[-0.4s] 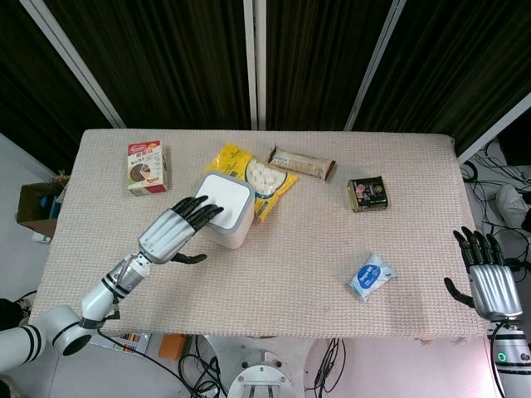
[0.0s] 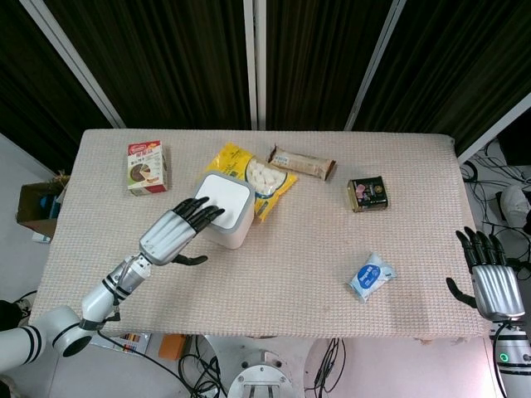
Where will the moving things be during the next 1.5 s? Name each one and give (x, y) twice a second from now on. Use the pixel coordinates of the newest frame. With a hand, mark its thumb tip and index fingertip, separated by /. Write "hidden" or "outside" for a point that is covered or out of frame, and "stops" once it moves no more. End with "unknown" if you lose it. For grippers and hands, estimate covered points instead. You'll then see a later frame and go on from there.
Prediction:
left robot hand: (207, 258)/(224, 211) (209, 260)/(225, 212) (210, 260)/(227, 212) (192, 250)/(196, 196)

